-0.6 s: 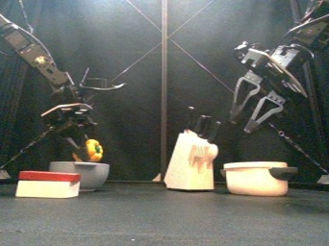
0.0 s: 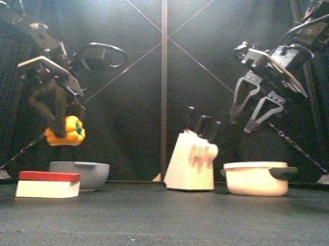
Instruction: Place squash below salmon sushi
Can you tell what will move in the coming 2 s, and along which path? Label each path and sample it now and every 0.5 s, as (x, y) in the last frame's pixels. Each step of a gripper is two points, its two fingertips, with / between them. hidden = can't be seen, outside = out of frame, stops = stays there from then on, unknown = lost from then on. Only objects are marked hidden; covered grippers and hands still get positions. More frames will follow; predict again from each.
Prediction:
yellow bell pepper: (65, 131) (39, 130) (33, 159) (21, 176) (16, 179)
left gripper: (60, 137)/(71, 135) (30, 141)/(46, 137) (15, 177)/(40, 169) (1, 196)/(30, 186) (0, 199)/(31, 188)

